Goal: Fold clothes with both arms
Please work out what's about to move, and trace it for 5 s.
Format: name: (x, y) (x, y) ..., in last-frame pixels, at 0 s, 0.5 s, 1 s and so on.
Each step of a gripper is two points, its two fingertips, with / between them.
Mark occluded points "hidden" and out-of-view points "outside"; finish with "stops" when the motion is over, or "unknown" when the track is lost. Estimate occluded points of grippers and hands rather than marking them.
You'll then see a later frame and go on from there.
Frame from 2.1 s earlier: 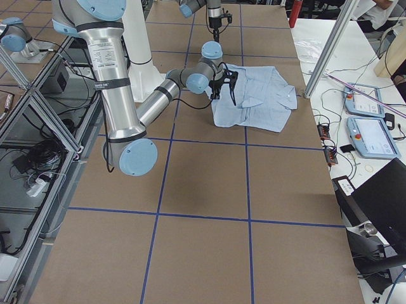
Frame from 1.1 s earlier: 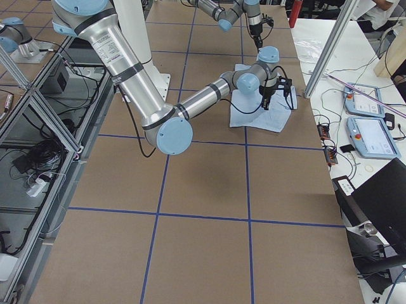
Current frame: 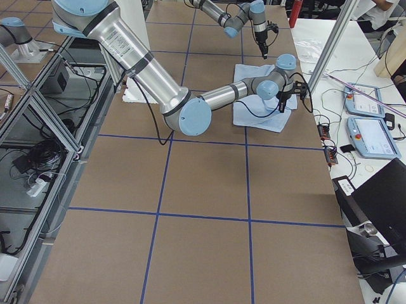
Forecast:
light blue shirt: (263, 99) (263, 99) (263, 99) (263, 99) (263, 99) (255, 101) (235, 107) (214, 113) (206, 115) stops
robot's left gripper: (264, 59)/(265, 59) (262, 55)/(266, 60) (262, 54)/(266, 59) (262, 53)/(266, 58) (261, 53)/(265, 58) (261, 53)/(265, 58) (260, 51)/(264, 55) (259, 50)/(263, 55) (249, 60)/(253, 64) (228, 75)/(232, 80) (222, 80)/(226, 84)
robot's right gripper: (282, 112)/(282, 112) (279, 110)/(278, 119) (252, 110)/(250, 123) (239, 116)/(238, 128) (238, 120)/(237, 125) (234, 123)/(234, 123) (189, 118)/(189, 118) (158, 104)/(158, 106) (184, 86)/(181, 99) (203, 84)/(200, 98) (206, 84)/(203, 99)

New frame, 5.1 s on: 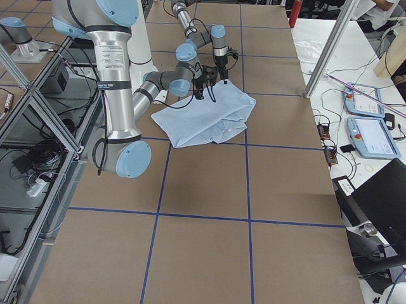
light blue shirt: (206, 115) (214, 110) (222, 105) (230, 99) (232, 99) stops
robot's left gripper: (222, 80)/(226, 84) (223, 83)/(224, 84) (232, 78)/(232, 78) (257, 75)/(257, 75) (270, 78)/(270, 78) (272, 74)/(274, 76) (267, 60)/(269, 65) (260, 53)/(262, 58) (259, 53)/(261, 58) stops
robot's right gripper: (206, 84)/(203, 98) (207, 83)/(204, 98) (208, 83)/(205, 98) (209, 83)/(205, 98) (209, 84)/(206, 99) (212, 87)/(208, 101) (213, 88)/(211, 101) (206, 95)/(207, 105) (199, 99)/(202, 108) (200, 103)/(203, 111) (203, 107)/(207, 115)

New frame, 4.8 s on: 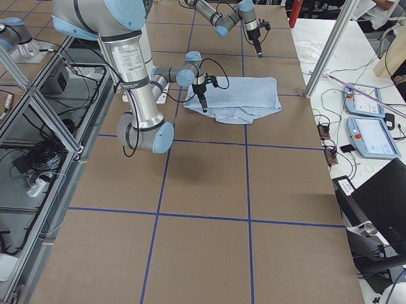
robot's left gripper: (259, 54)/(260, 59) (256, 57)/(258, 62) (252, 57)/(254, 61) (220, 63)/(222, 67) (195, 74)/(198, 79) (190, 76)/(194, 81) (191, 77)/(194, 82) (191, 79)/(192, 81) (192, 79)/(192, 79) (193, 77)/(194, 77) (194, 76)/(194, 76)
robot's right gripper: (202, 104)/(205, 112) (206, 114)/(210, 122) (211, 107)/(215, 115) (206, 97)/(209, 107) (203, 92)/(203, 103) (202, 90)/(202, 101) (202, 90)/(202, 101) (202, 90)/(202, 101) (202, 90)/(201, 101) (194, 88)/(189, 98) (194, 96)/(184, 104)

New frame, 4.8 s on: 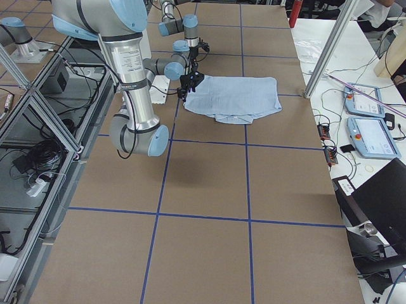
robot's right gripper: (193, 92)/(185, 101) (194, 99)/(184, 106) (192, 102)/(181, 108) (189, 102)/(179, 108) (189, 102)/(180, 107) (190, 101)/(182, 106) (190, 101)/(183, 106) (191, 101)/(184, 106) (190, 103)/(188, 104) (190, 103)/(190, 103) (192, 100)/(192, 100)

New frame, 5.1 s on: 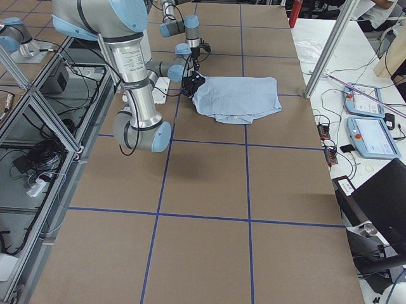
light blue shirt: (235, 98) (235, 97) (235, 96) (225, 95) (216, 95) (212, 95) (217, 95) (220, 96) stops
robot's left gripper: (195, 77)/(196, 77) (198, 71)/(198, 71) (196, 64)/(196, 64) (183, 56)/(183, 56) (175, 53)/(175, 53) (192, 52)/(192, 52) (216, 58)/(216, 58) (230, 64)/(231, 64) (238, 70)/(238, 70) (238, 71)/(239, 71) (242, 64)/(248, 66)
robot's right gripper: (193, 99)/(193, 99) (197, 93)/(197, 94) (195, 87)/(194, 87) (177, 76)/(177, 76) (172, 72)/(172, 72) (191, 75)/(191, 76) (214, 82)/(214, 82) (233, 91)/(233, 92) (242, 94)/(242, 94) (244, 94)/(243, 97) (250, 88)/(246, 98)

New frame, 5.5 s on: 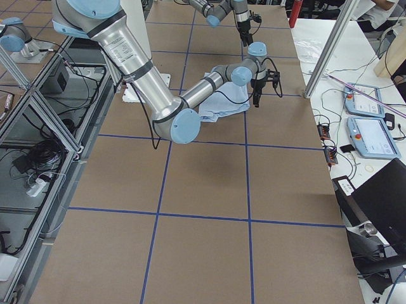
robot's left gripper: (246, 48)/(250, 52) (246, 21)/(246, 27) (239, 0)/(236, 7) outside/(232, 6) outside/(227, 4) outside outside outside outside/(226, 0) stops
robot's right gripper: (259, 95)/(257, 107) (265, 130)/(269, 144) (248, 174)/(255, 192) (236, 196)/(241, 216) (231, 194)/(232, 216) (227, 185)/(225, 207) (222, 185)/(219, 208) (220, 186)/(215, 208) stops

